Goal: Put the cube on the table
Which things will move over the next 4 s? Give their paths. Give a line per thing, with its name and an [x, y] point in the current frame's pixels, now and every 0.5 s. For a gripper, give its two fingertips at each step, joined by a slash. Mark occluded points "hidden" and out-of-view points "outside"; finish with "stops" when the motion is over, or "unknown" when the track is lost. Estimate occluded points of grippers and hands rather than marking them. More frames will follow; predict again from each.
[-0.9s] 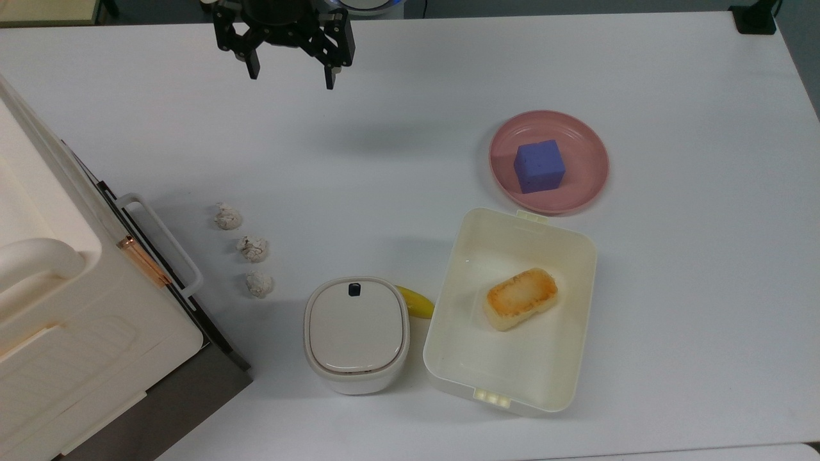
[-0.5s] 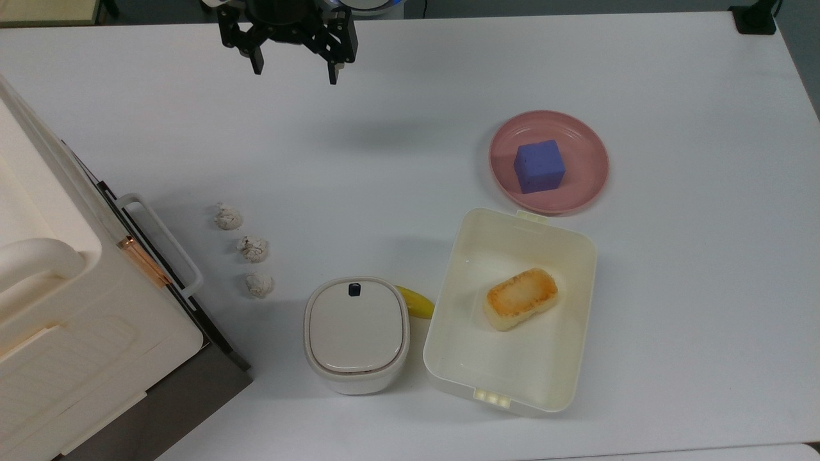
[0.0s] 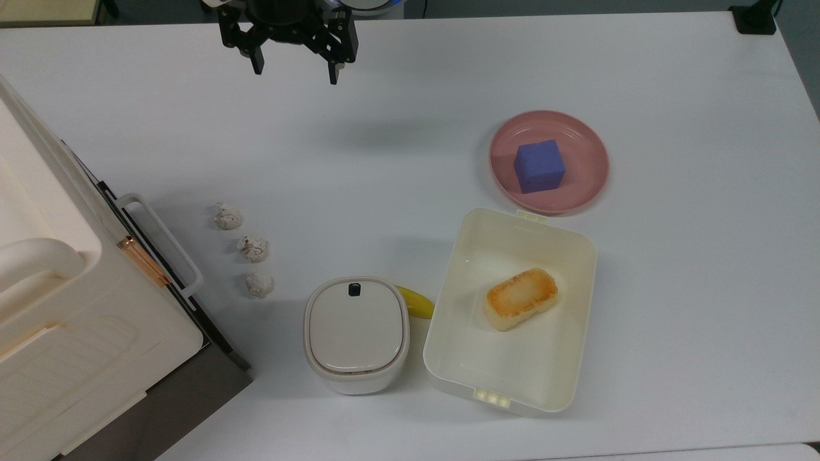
blue cube: [539, 166] [539, 166] [539, 166] [539, 166] [539, 166] [544, 165] [449, 166] [386, 178] [383, 194]
gripper: [265, 69]/[332, 79] [312, 80]/[379, 83] [423, 117]/[483, 108] [490, 146]/[543, 134] [517, 157]/[567, 147] [527, 170]/[558, 164] [454, 158]/[487, 151] [354, 170]/[392, 163] [281, 102]/[346, 100]

